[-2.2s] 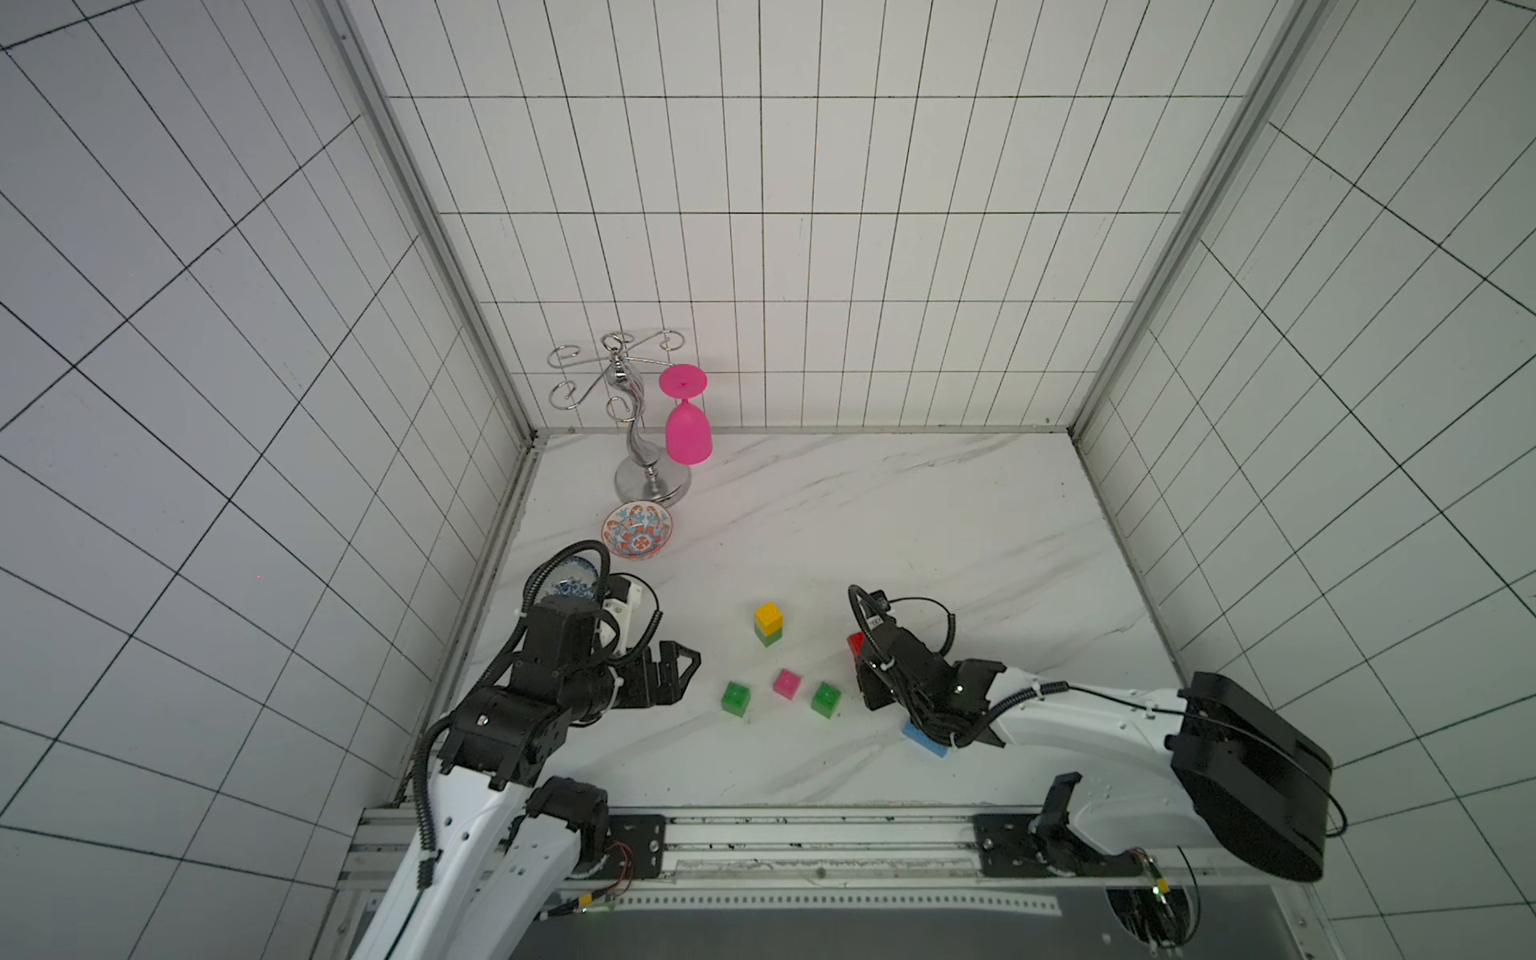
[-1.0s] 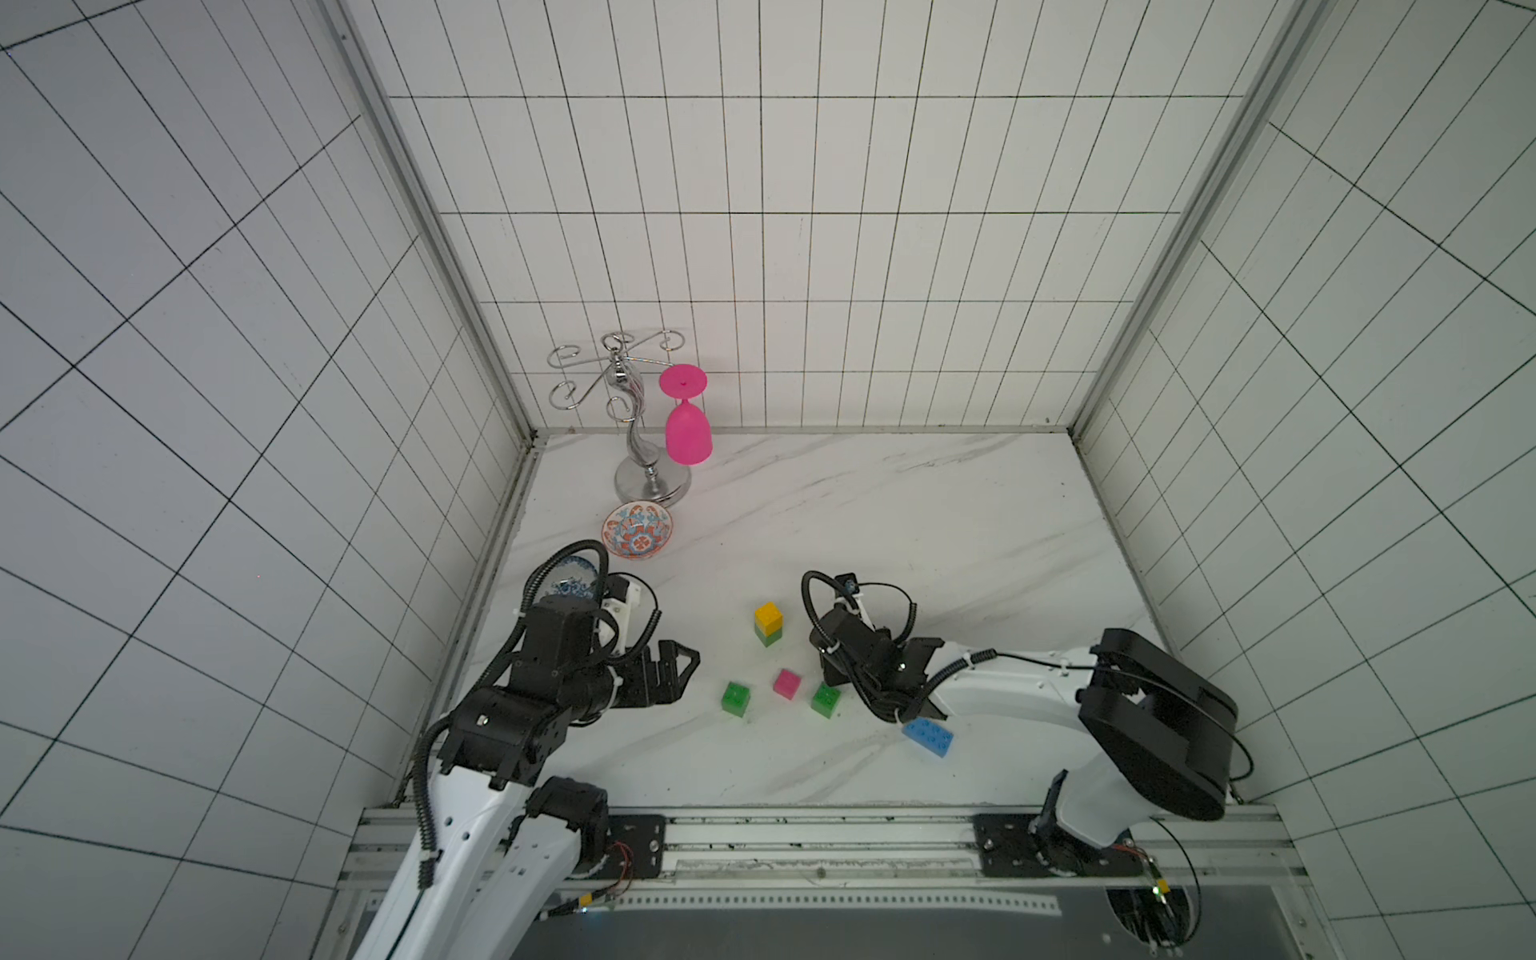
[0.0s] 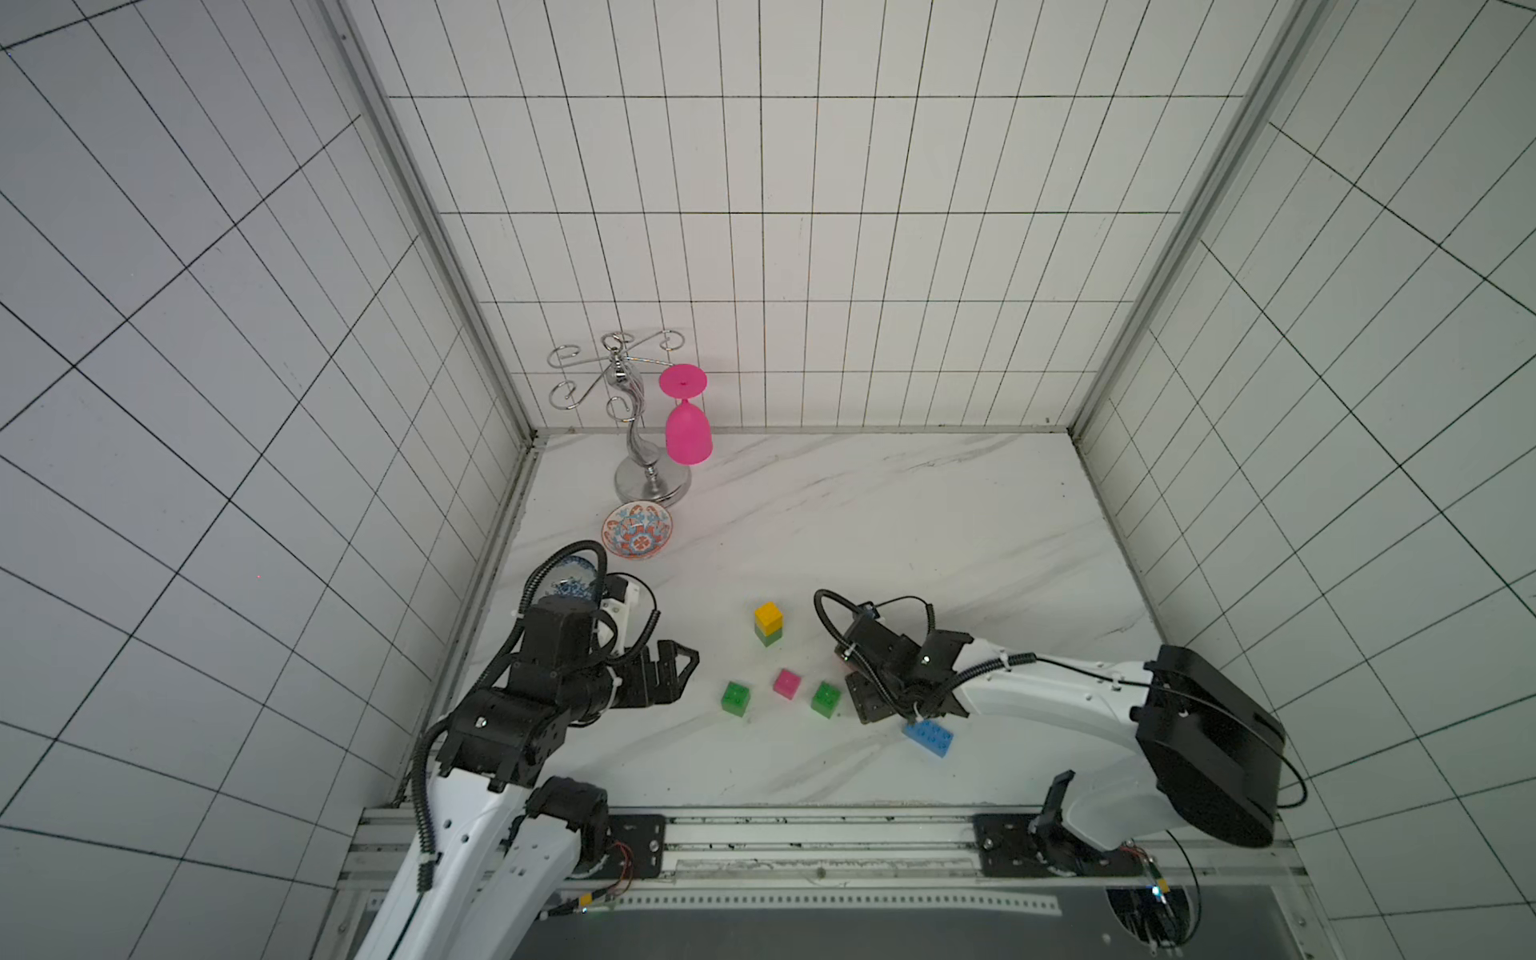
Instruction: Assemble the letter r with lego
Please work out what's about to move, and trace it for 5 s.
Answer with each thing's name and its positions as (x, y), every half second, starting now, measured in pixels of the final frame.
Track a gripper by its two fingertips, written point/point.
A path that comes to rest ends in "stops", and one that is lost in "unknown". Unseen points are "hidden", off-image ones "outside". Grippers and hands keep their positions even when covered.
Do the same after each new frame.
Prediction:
red lego brick: hidden (858, 658) (857, 658) (857, 658) (857, 658) (857, 656) (859, 650) (871, 634) (882, 632) stops
small green lego brick: hidden (869, 677) (869, 677) (869, 677) (869, 677) (869, 675) (871, 668) (882, 653) (892, 651) (900, 654) (904, 657)
robot's left gripper: (641, 662)/(696, 657) (641, 662)/(696, 657) (641, 662)/(696, 657) (642, 662)/(697, 657) (642, 663)/(697, 657) (641, 663)/(696, 656) (658, 649)/(709, 634) (700, 601)/(721, 595) (746, 610)/(754, 609) stops
robot's right gripper: (860, 693)/(901, 678) (867, 677)/(902, 661) (846, 669)/(873, 652) (857, 675)/(883, 660) (855, 667)/(880, 655) (856, 663)/(873, 655) (858, 662)/(875, 653) (870, 643)/(886, 633) (884, 643)/(902, 634) stops

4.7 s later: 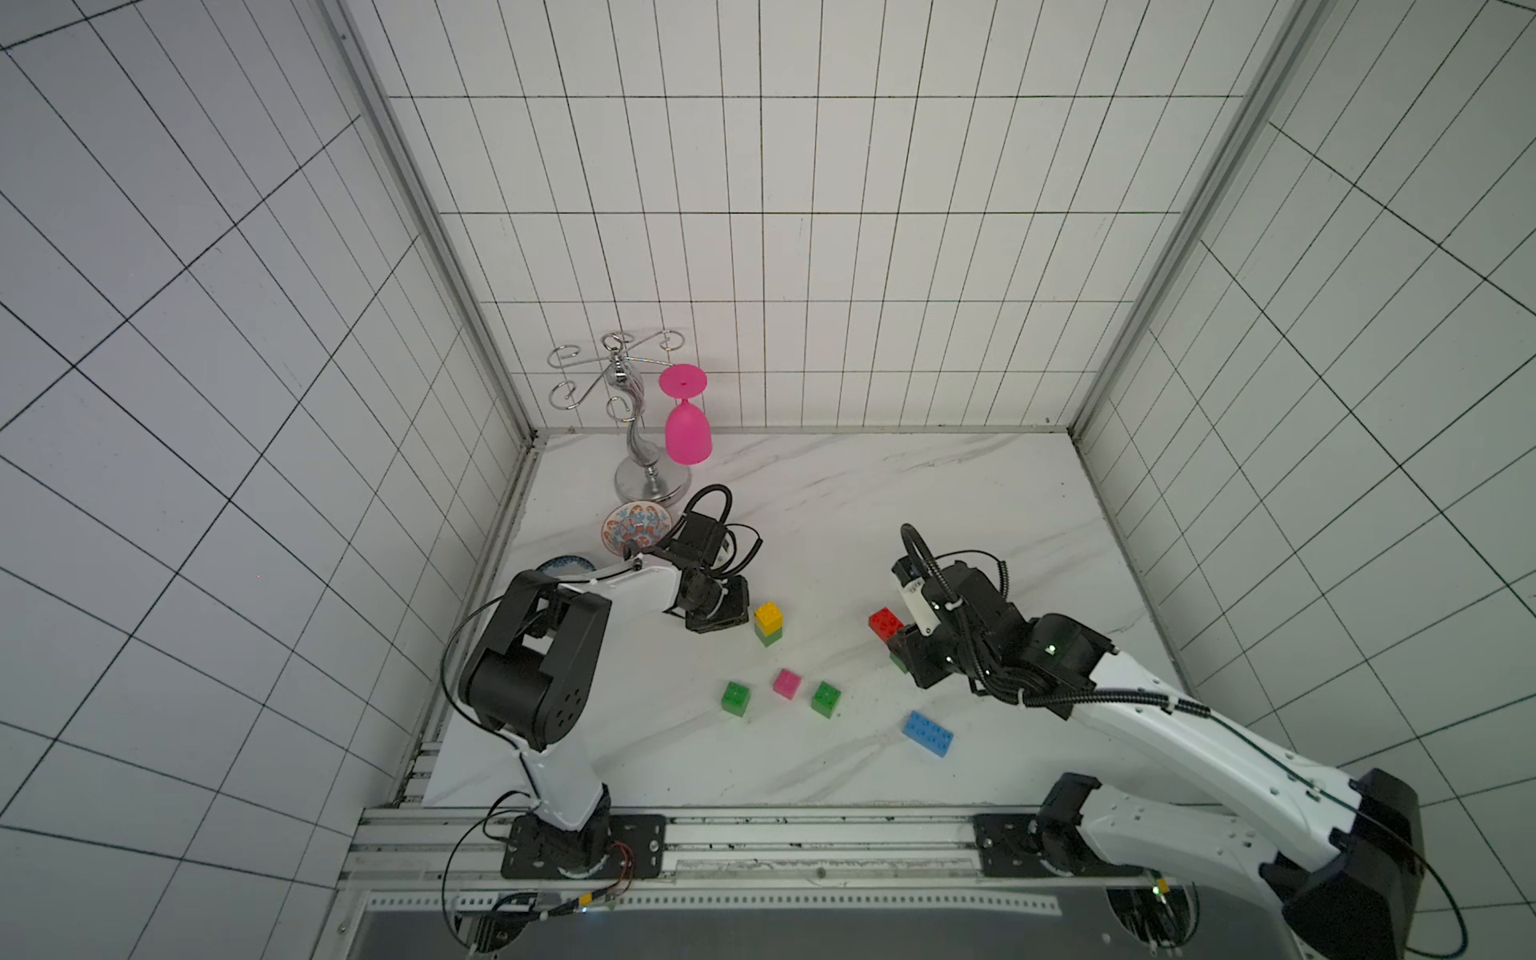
red lego brick: (890, 631) (893, 631) (895, 634) (897, 634) (895, 634) (892, 633) (889, 627) (866, 636) (835, 617) (816, 614) (810, 618)
small green lego brick: (902, 655) (905, 658) (907, 658) (909, 658) (907, 658) (904, 657) (901, 653) (881, 658) (850, 631) (833, 629) (824, 632)
robot's left gripper: (744, 619)/(747, 618) (761, 619)/(762, 618) (756, 639)/(757, 639) (746, 636)/(747, 636) (755, 625)/(755, 625) (766, 637)/(767, 637) (767, 649)/(768, 648) (760, 654)/(761, 653) (705, 617)/(716, 610) (723, 606)/(724, 605) (732, 607)/(732, 606)
robot's right gripper: (892, 643)/(910, 633) (894, 645)/(912, 635) (898, 646)/(916, 637) (900, 647)/(918, 638) (897, 647)/(915, 638) (895, 646)/(913, 636) (894, 637)/(911, 627) (872, 652)/(884, 636) (845, 627)/(848, 608) (828, 624)/(828, 604) (820, 632)/(820, 612)

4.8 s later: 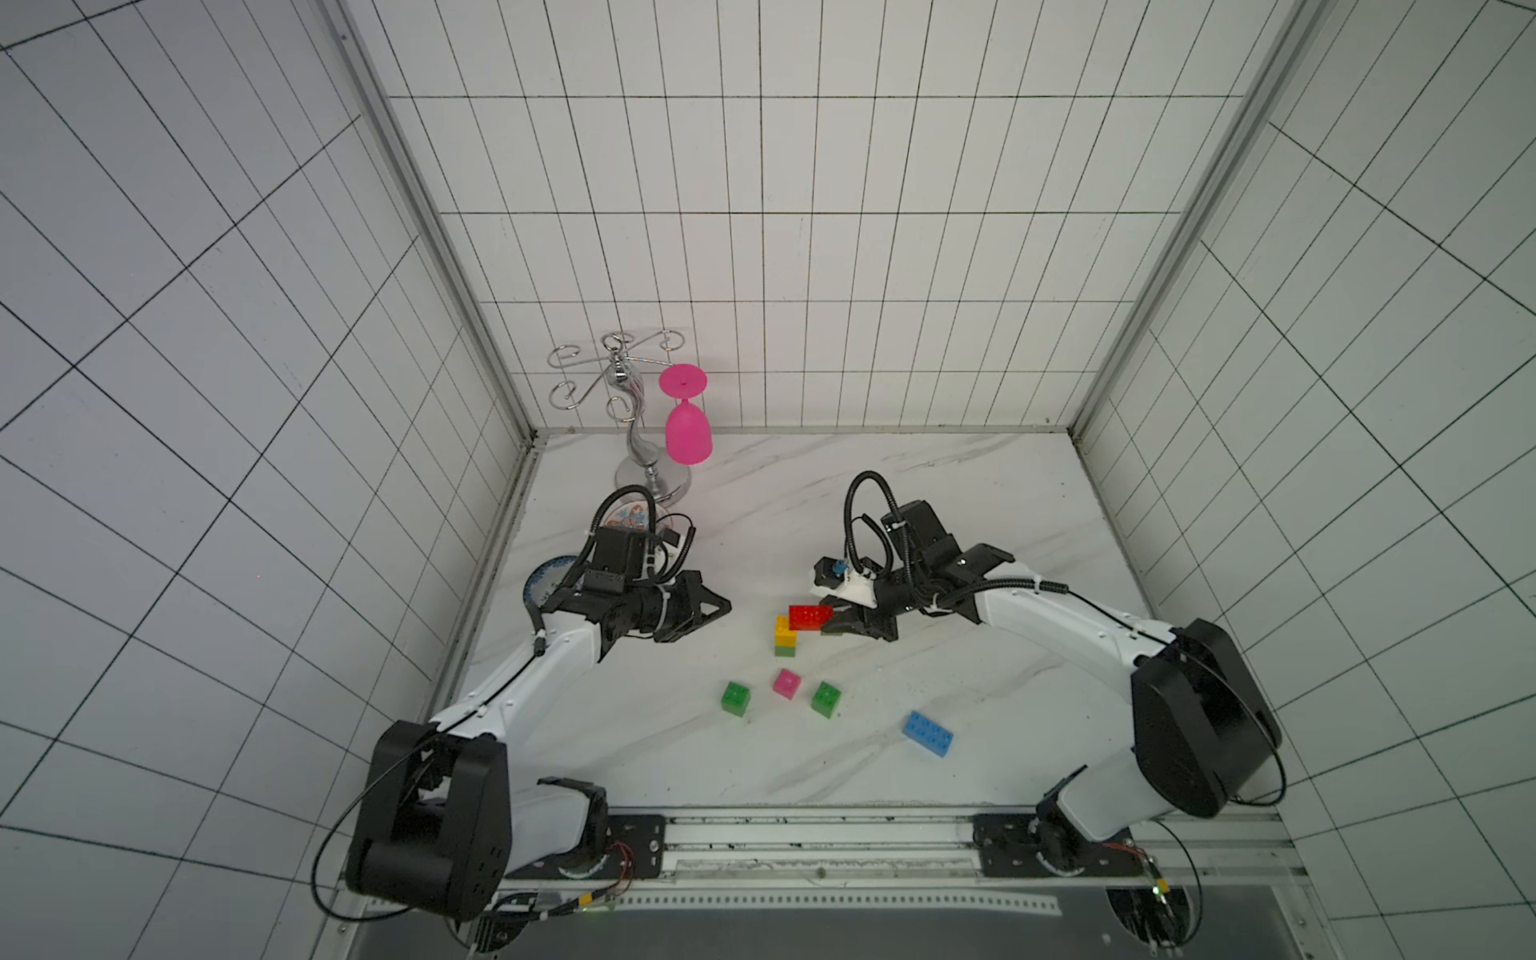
red lego brick: (811, 617) (806, 622) (802, 620) (798, 617) (797, 618) (797, 620) (797, 622) (797, 622) (798, 622) (808, 625) (839, 639)
robot's left gripper: (729, 607)/(729, 606) (746, 613)/(747, 612) (749, 609)/(749, 609) (755, 608)/(755, 607) (762, 605)/(762, 605) (775, 609)/(776, 608) (784, 614)/(785, 614) (788, 621)/(789, 620) (788, 620)/(789, 620) (788, 620)/(789, 619) (800, 585)/(800, 585)
robot's right gripper: (822, 627)/(821, 608) (820, 635)/(819, 615) (812, 629)/(813, 610) (808, 627)/(809, 608) (808, 630)/(808, 611) (808, 632)/(808, 613) (808, 632)/(808, 613) (809, 633)/(809, 614) (809, 636)/(810, 611) (802, 625)/(808, 593) (798, 608)/(806, 576)

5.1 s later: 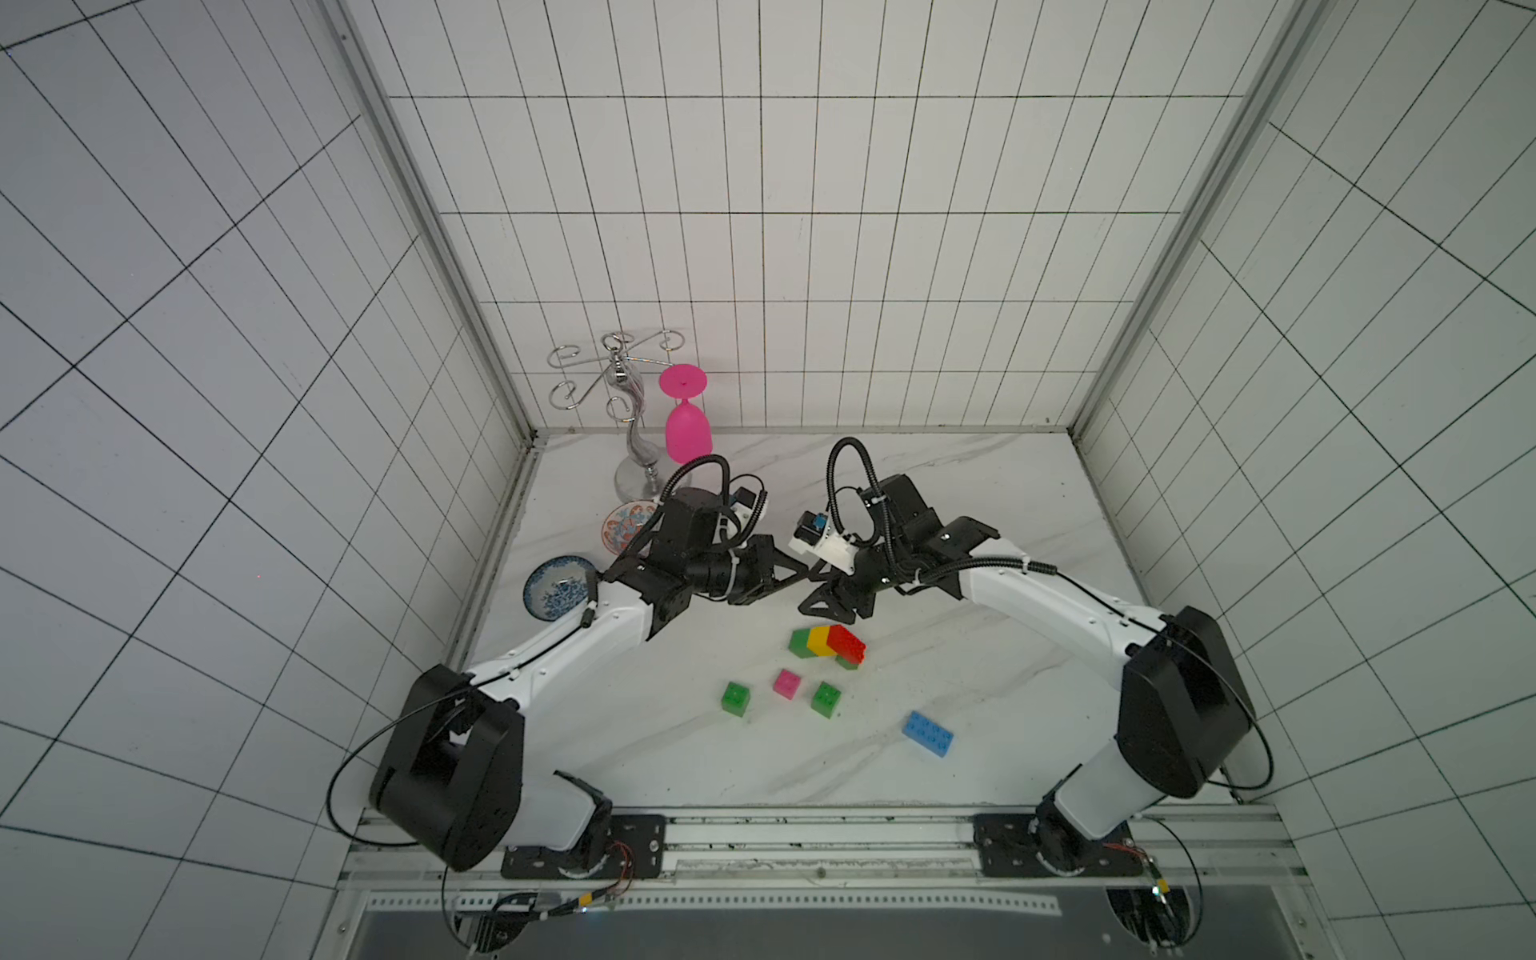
red lego brick: (847, 643) (855, 645) (859, 646) (860, 647) (863, 640) (864, 625) (866, 614) (866, 614) hidden hidden hidden
yellow and green lego stack: (814, 641) (825, 644) (830, 646) (830, 644) (830, 632) (830, 620) (833, 612) (833, 612) (833, 612) hidden hidden
robot's left gripper: (805, 571)/(806, 571) (767, 588)/(767, 587) (758, 610)/(759, 610) (756, 611)/(756, 610) (751, 614)/(752, 614) (750, 616)/(751, 615) (744, 621)/(744, 620) (704, 599)/(705, 599) (685, 617)/(693, 617) (665, 628)/(696, 627) (639, 648)/(697, 645)
robot's right gripper: (800, 609)/(809, 577) (824, 627)/(845, 594) (829, 661)/(850, 630) (829, 659)/(848, 638) (821, 639)/(834, 631) (820, 608)/(831, 613) (844, 568)/(862, 572) (883, 552)/(906, 549) (841, 714)/(862, 696) (831, 713)/(854, 689) (813, 709)/(833, 684)

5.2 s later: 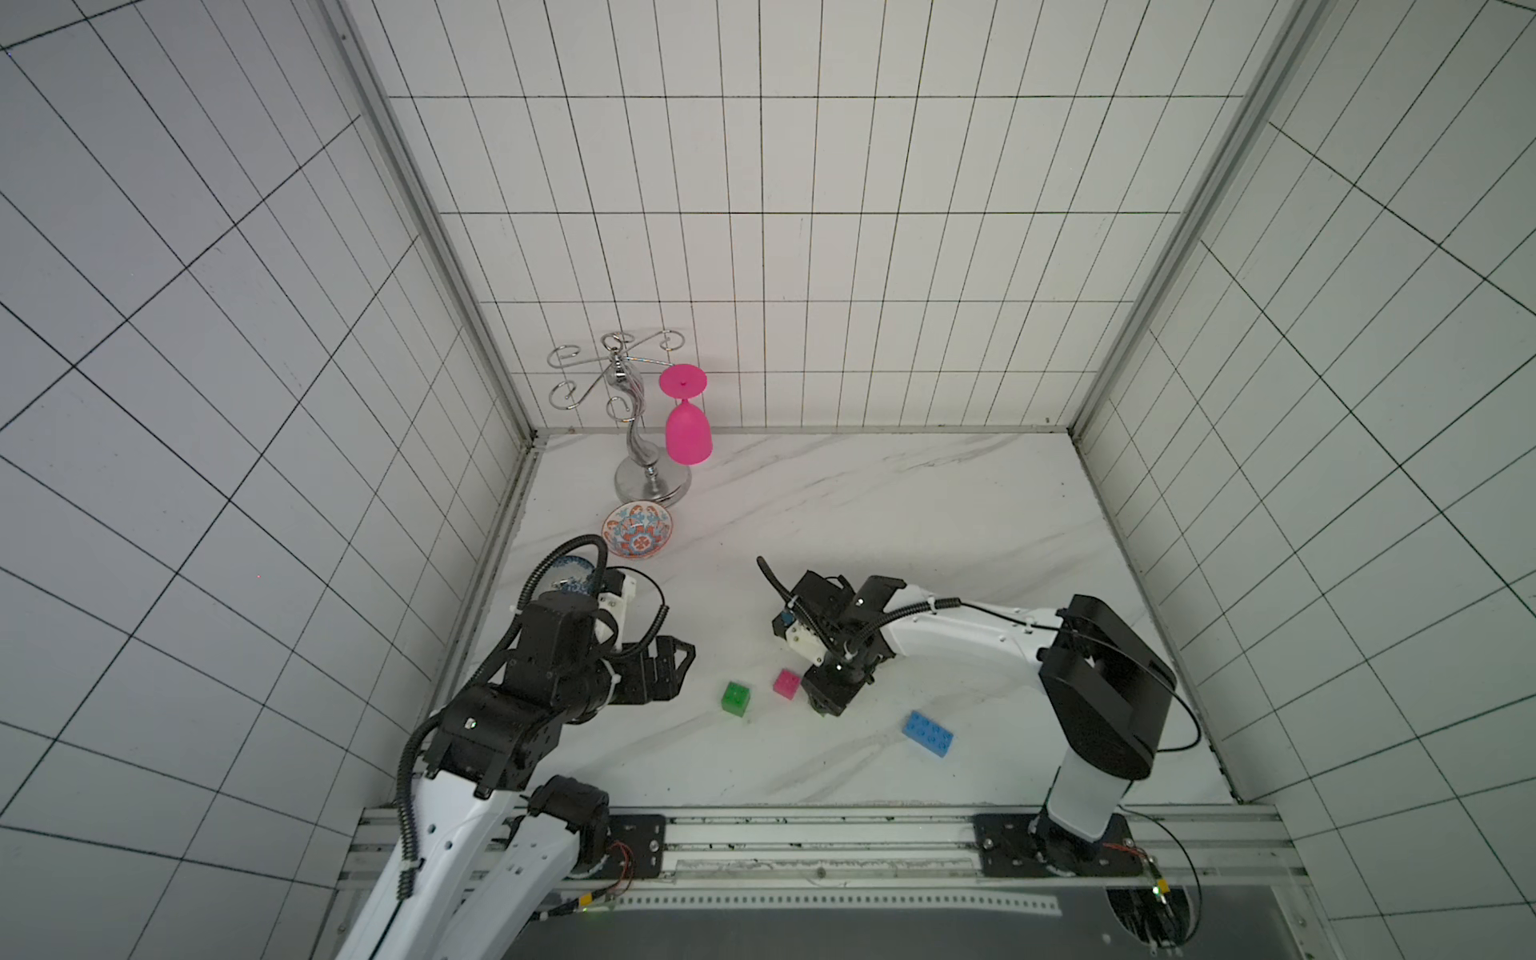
small green lego brick: (823, 698) (822, 693) (779, 683) (750, 689) (734, 694) stops
robot's left gripper: (634, 654)/(693, 652) (630, 682)/(688, 678) (628, 731)/(684, 719) (624, 739)/(678, 732) (619, 748)/(675, 745) (619, 751)/(675, 749) (620, 752)/(675, 750) (623, 750)/(676, 750) (631, 739)/(682, 742) (628, 736)/(679, 739) (624, 721)/(677, 724)
robot's right gripper: (816, 710)/(833, 689) (822, 704)/(836, 690) (772, 680)/(784, 663) (740, 710)/(750, 690) (733, 705)/(743, 685) (732, 701)/(741, 681) (732, 701)/(742, 681) (736, 705)/(745, 685) (731, 699)/(742, 680) (727, 704)/(754, 661) (797, 579)/(858, 543)

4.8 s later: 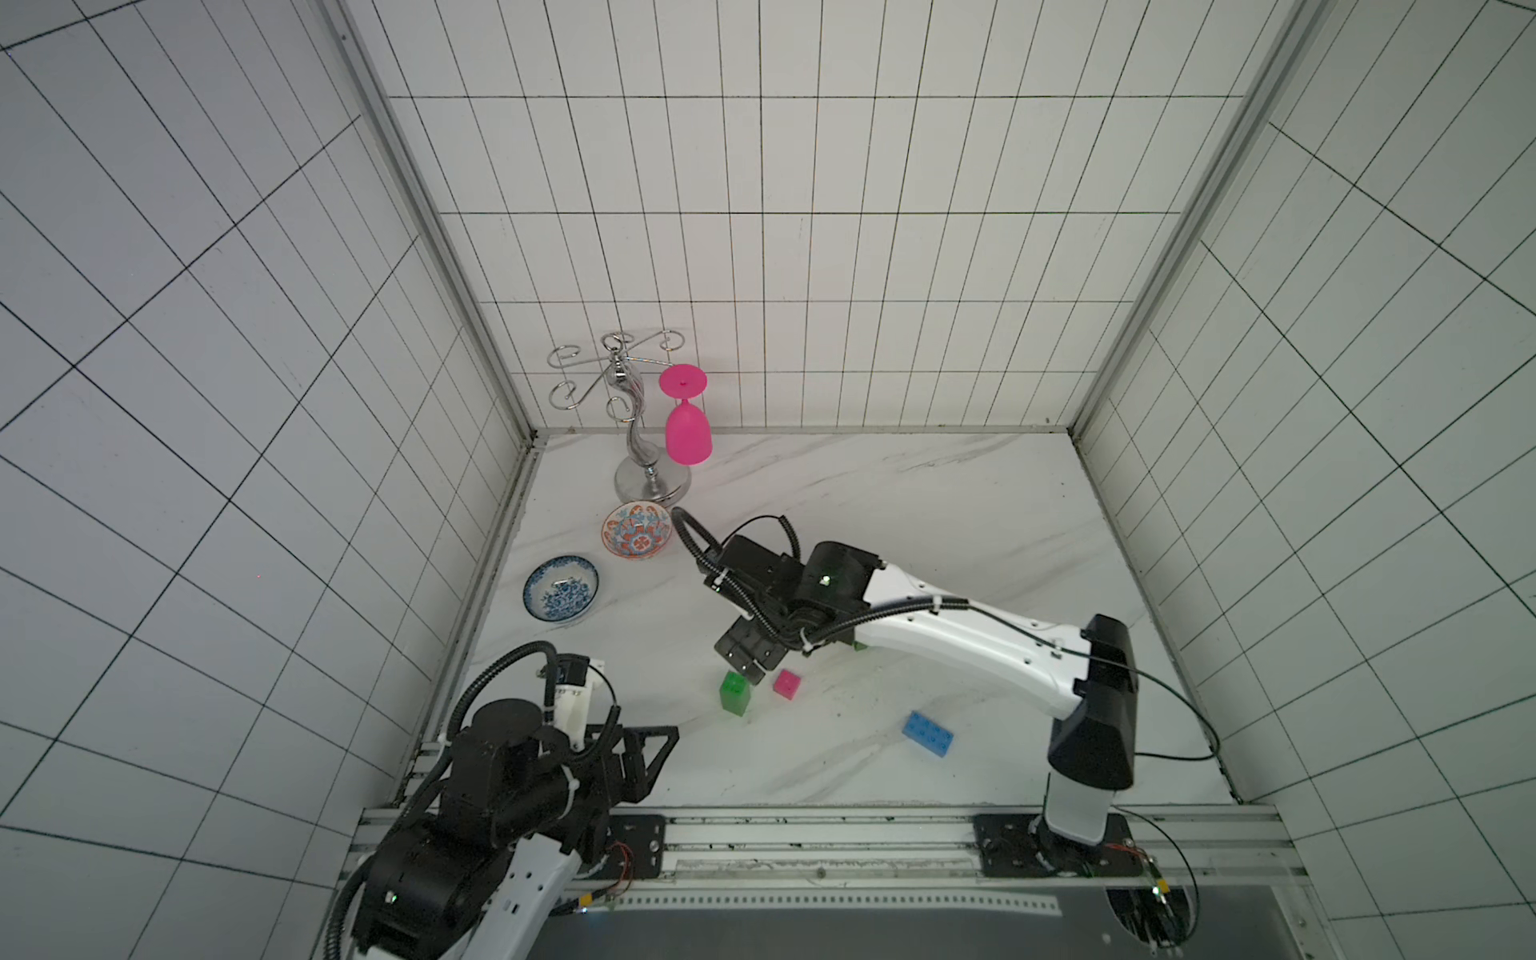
blue lego brick: (926, 732) (926, 732) (926, 732) (926, 734) (925, 736) (920, 739) (886, 706) (886, 706) (884, 706) (870, 673) (826, 646)
robot's left gripper: (624, 729)/(676, 732) (626, 710)/(678, 714) (629, 707)/(680, 710) (634, 708)/(684, 710) (640, 709)/(690, 711) (644, 704)/(693, 706) (644, 703)/(693, 705) (644, 701)/(693, 704) (644, 701)/(693, 703) (645, 696)/(694, 699) (641, 674)/(691, 677)
robot's right gripper: (738, 650)/(783, 598) (879, 559)/(949, 537) (924, 702)/(982, 685) (907, 739)/(964, 720) (900, 743)/(944, 727) (908, 733)/(927, 727) (866, 703)/(895, 695) (862, 693)/(894, 685) (873, 707)/(892, 702) (872, 693)/(892, 688) (819, 632)/(839, 633)

